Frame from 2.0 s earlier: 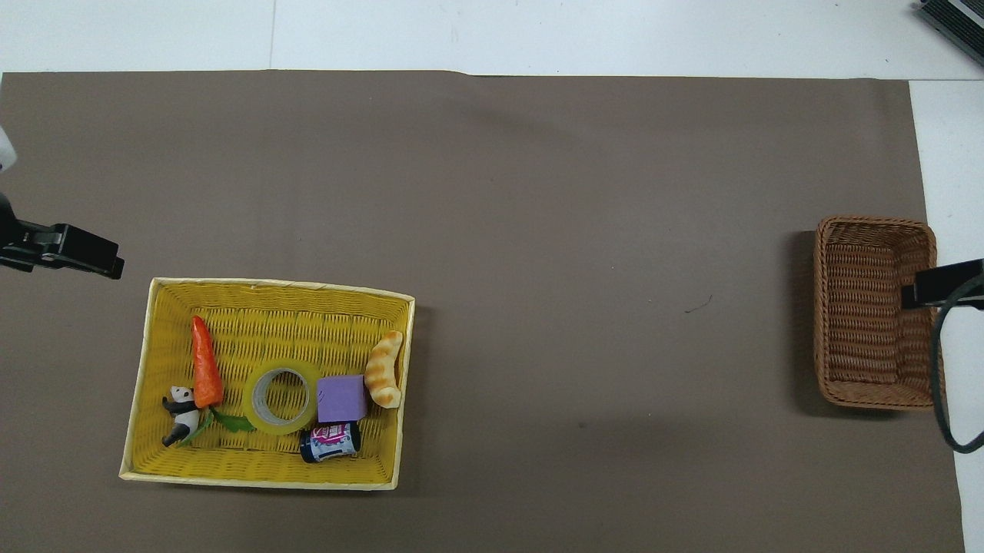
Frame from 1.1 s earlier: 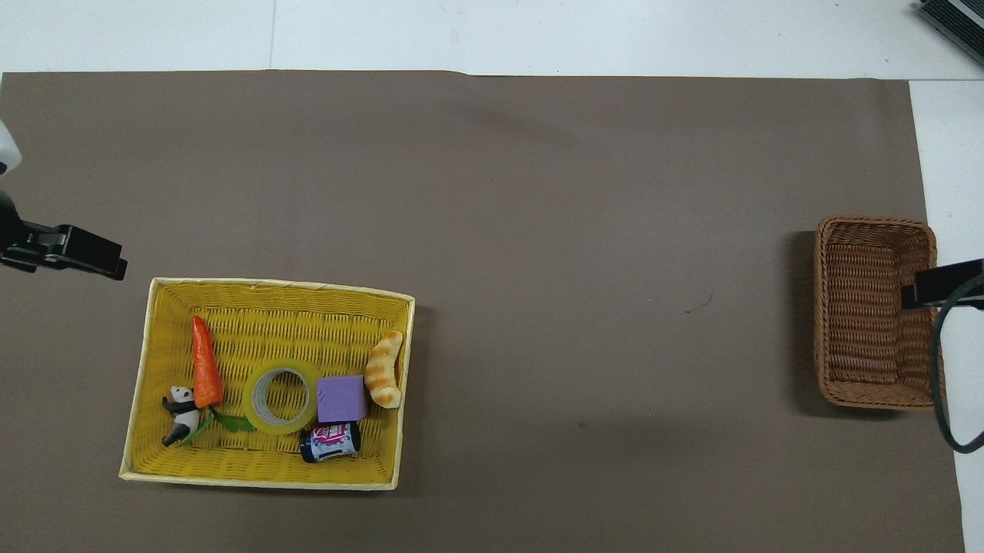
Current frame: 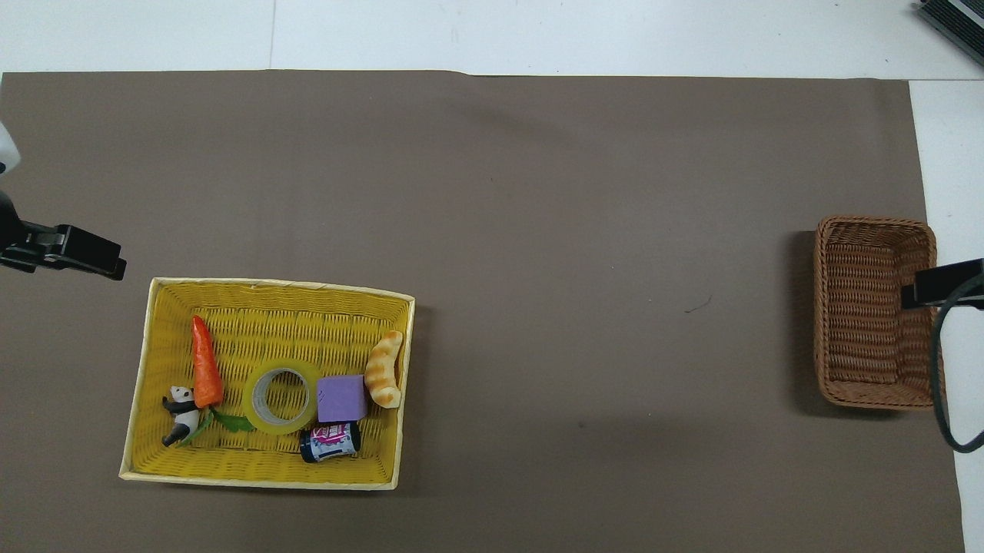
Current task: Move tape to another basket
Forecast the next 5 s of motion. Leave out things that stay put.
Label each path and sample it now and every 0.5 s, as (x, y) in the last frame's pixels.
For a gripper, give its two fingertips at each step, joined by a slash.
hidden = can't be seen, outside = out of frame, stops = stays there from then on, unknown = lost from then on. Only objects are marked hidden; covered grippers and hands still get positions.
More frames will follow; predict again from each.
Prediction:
left gripper: (123, 270)/(114, 264) (123, 270)/(114, 264) (123, 270)/(114, 264) (123, 270)/(114, 264) (125, 270)/(114, 264) (125, 270)/(114, 264) (125, 270)/(114, 264) (125, 270)/(114, 264) (125, 270)/(114, 264) (131, 277)/(121, 271) (163, 304)/(155, 300)

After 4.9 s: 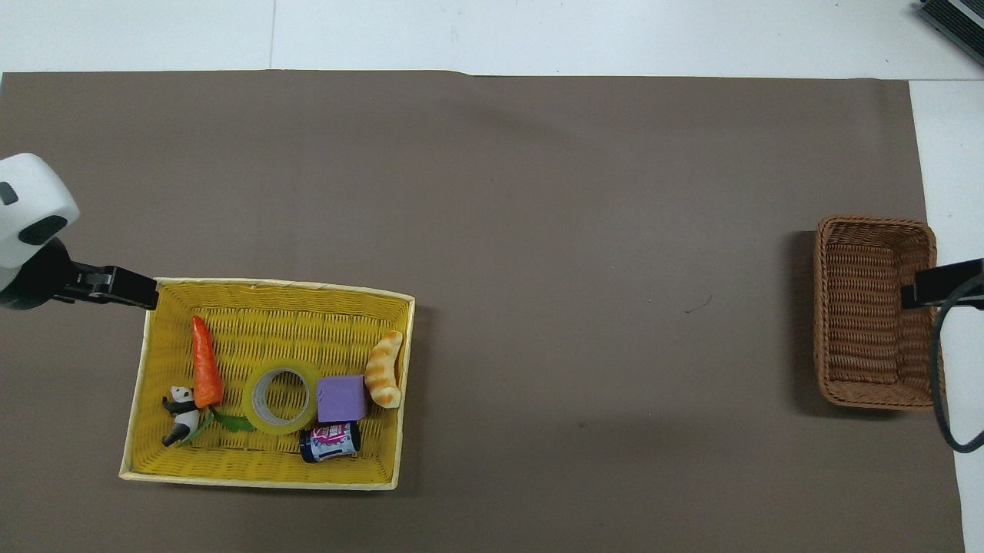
yellow tape roll: (281, 396) (281, 396) (281, 396) (281, 396) (280, 381) (286, 329) (354, 324) (479, 331) (560, 355) (581, 372) (583, 373)
purple cube: (341, 398) (341, 398) (341, 398) (341, 398) (346, 391) (326, 388) (323, 387) (323, 387) hidden hidden hidden
left gripper: (157, 301)/(149, 296) (204, 327)/(196, 323) (249, 358)/(241, 357) (275, 383)/(262, 383) (266, 376)/(256, 378) (268, 324)/(259, 327) (334, 319)/(325, 322) (461, 330)/(450, 333) (540, 355)/(529, 358) (559, 372)/(549, 373) (561, 373)/(550, 375)
right gripper: (915, 290)/(903, 298) (915, 290)/(903, 298) (915, 290)/(903, 298) (915, 290)/(903, 298) (915, 290)/(903, 298) (915, 290)/(903, 298) (915, 290)/(903, 298) (915, 290)/(903, 298) (906, 293)/(895, 299) (750, 276)/(755, 278) (680, 285)/(689, 285)

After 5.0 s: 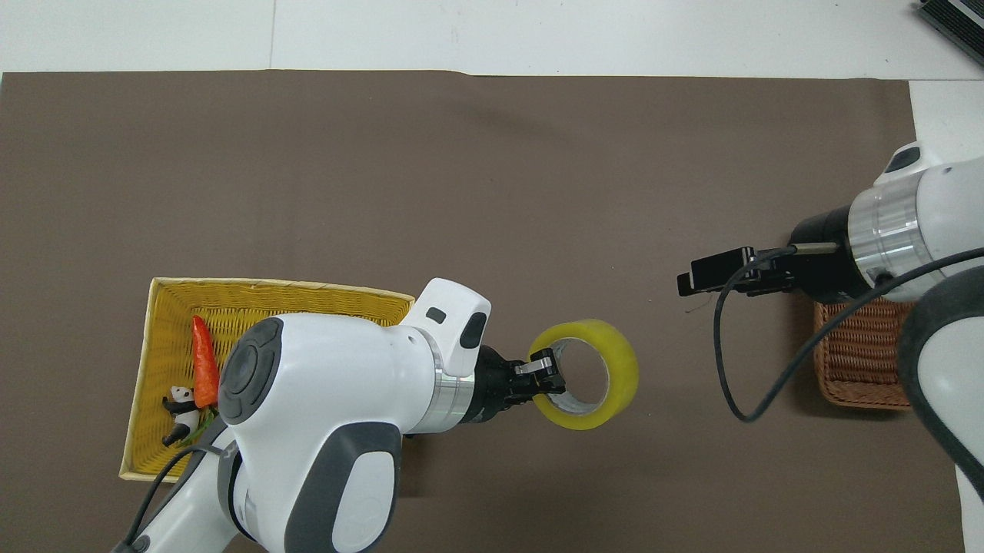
yellow tape roll: (583, 373) (592, 384) (607, 393) (628, 386) (640, 373) (664, 361) (759, 333) (871, 303) (889, 297) (881, 303) (874, 305)
left gripper: (561, 373)/(550, 375) (571, 384)/(560, 386) (585, 393)/(574, 394) (606, 387)/(594, 392) (610, 371)/(591, 380) (576, 355)/(542, 363) (454, 310)/(422, 315) (270, 266)/(251, 266) (163, 264)/(150, 259) (136, 263)/(125, 258) (137, 263)/(126, 258)
right gripper: (678, 286)/(687, 286) (629, 344)/(641, 343) (618, 349)/(631, 349) (610, 363)/(623, 361) (627, 363)/(637, 362) (659, 355)/(667, 355) (761, 328)/(767, 330) (874, 298)/(878, 301) (893, 293)/(896, 296) (885, 299)/(889, 301) (874, 302)/(885, 301)

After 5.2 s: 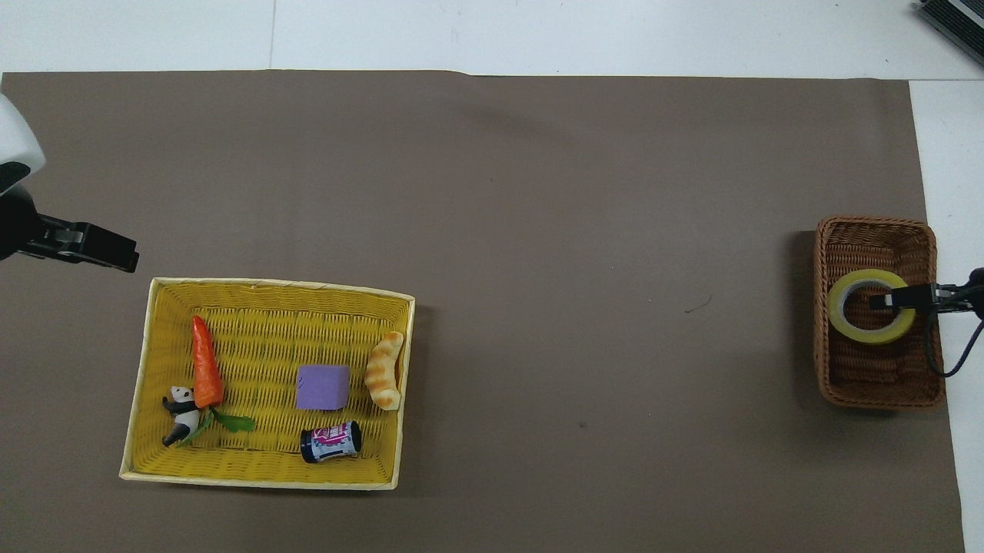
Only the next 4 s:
right gripper: (870, 303)/(884, 301) (897, 256)/(904, 259) (889, 222)/(881, 228) (822, 229)/(818, 238) (800, 240)/(799, 250) (874, 283)/(864, 290) (887, 289)/(877, 295) (886, 290)/(875, 297) (893, 283)/(883, 290)

